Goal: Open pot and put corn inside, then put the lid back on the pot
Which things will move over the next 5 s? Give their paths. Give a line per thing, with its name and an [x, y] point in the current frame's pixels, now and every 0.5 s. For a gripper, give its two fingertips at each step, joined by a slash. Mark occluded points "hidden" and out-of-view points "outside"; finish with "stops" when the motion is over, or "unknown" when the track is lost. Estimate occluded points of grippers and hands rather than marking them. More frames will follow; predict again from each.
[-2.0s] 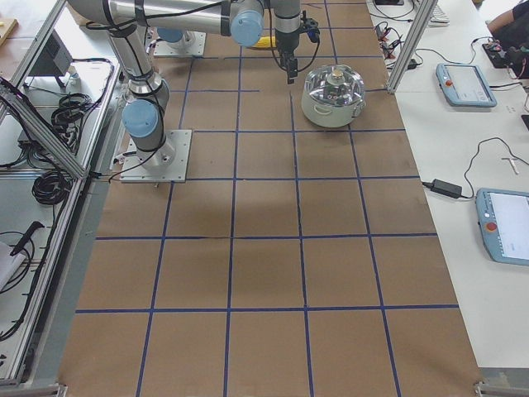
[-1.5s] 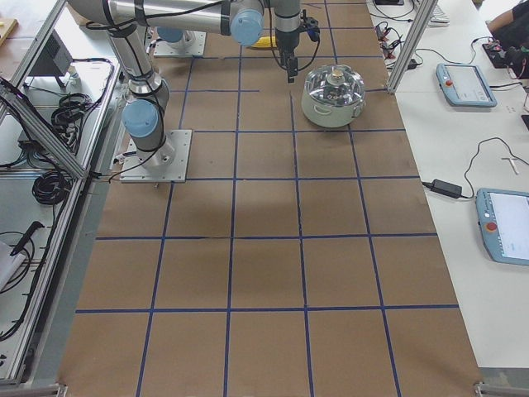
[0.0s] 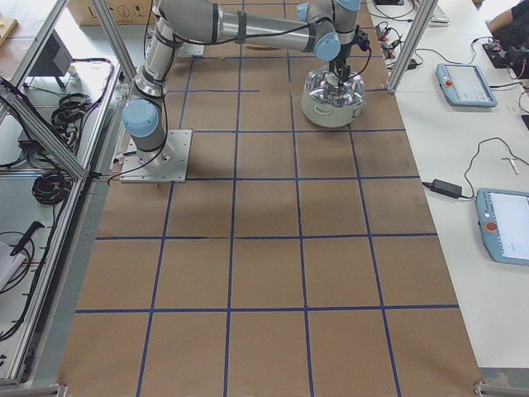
glass pot lid: [335, 84] [335, 84] [335, 84] [334, 84] [334, 84] [324, 78] [314, 72] [305, 67] [293, 78] [282, 89] [275, 99]
yellow corn cob: [264, 41] hidden hidden hidden [264, 41] [264, 41] [264, 41] [265, 41] [274, 37] [283, 33] [295, 35]
robot's left gripper: outside outside outside outside outside/[275, 7] [272, 14]/[271, 23] [268, 32]/[268, 41] [266, 40]/[266, 46] [272, 35]/[272, 40] [280, 31]/[281, 35] [293, 35]/[295, 39]
robot's right gripper: [331, 73]/[339, 87] [339, 71]/[348, 85] [336, 73]/[345, 86] [333, 73]/[341, 85] [331, 76]/[336, 85] [329, 71]/[334, 79] [324, 61]/[329, 69] [303, 56]/[308, 65] [285, 67]/[289, 76] [275, 83]/[278, 92] [276, 88]/[279, 97]

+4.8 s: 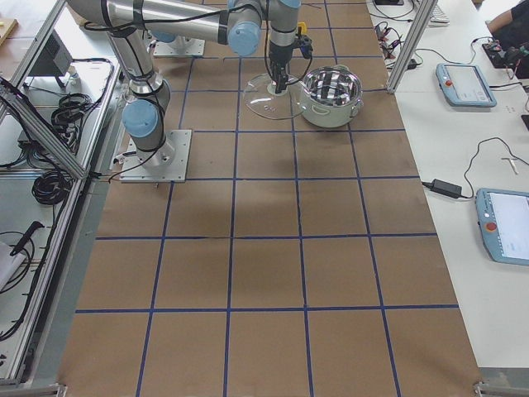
glass pot lid: [275, 97] [276, 102] [276, 107] [277, 111] [277, 111] [278, 109] [298, 90] [317, 85] [335, 82] stops
yellow corn cob: [289, 30] [304, 45] [319, 61] [329, 75] [331, 89] [334, 96] stops
robot's left gripper: [288, 32]/[290, 36] [305, 47]/[307, 52] [324, 62]/[326, 67] [334, 71]/[335, 74] [332, 63]/[337, 74] [325, 52]/[328, 66] [314, 31]/[315, 45] [301, 6]/[302, 18] outside outside outside
robot's right gripper: [275, 86]/[278, 95] [277, 93]/[280, 102] [277, 99]/[279, 109] [277, 100]/[279, 110] [277, 101]/[280, 110] [278, 98]/[280, 108] [296, 79]/[299, 88] [323, 66]/[328, 74] [333, 73]/[339, 80] [332, 77]/[338, 84] [331, 78]/[337, 85]

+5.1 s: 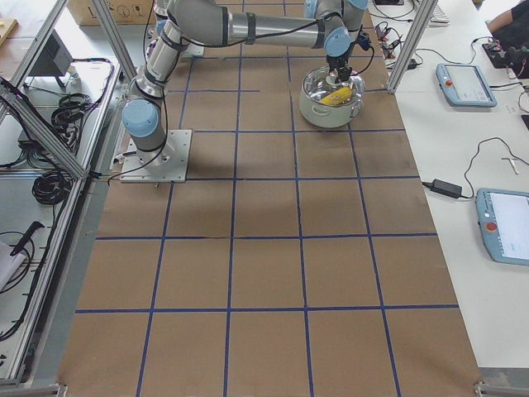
robot's right gripper: [331, 78]/[337, 85] [331, 77]/[336, 84] [330, 76]/[336, 84] [328, 76]/[334, 84] [329, 76]/[334, 84] [329, 76]/[335, 84] [329, 77]/[335, 85] [330, 77]/[335, 85] [331, 71]/[341, 85] [320, 66]/[330, 80] [297, 64]/[307, 79]

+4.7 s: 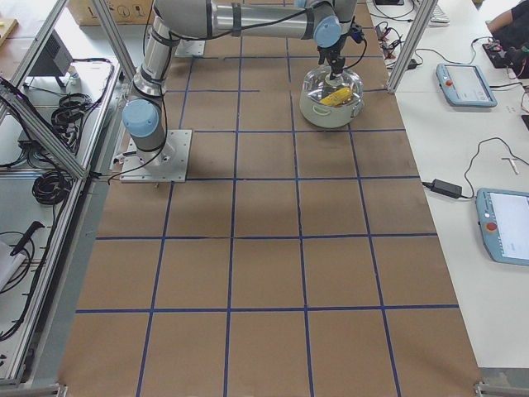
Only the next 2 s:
robot's right gripper: [310, 66]/[320, 80] [292, 61]/[301, 76] [286, 59]/[296, 73] stops

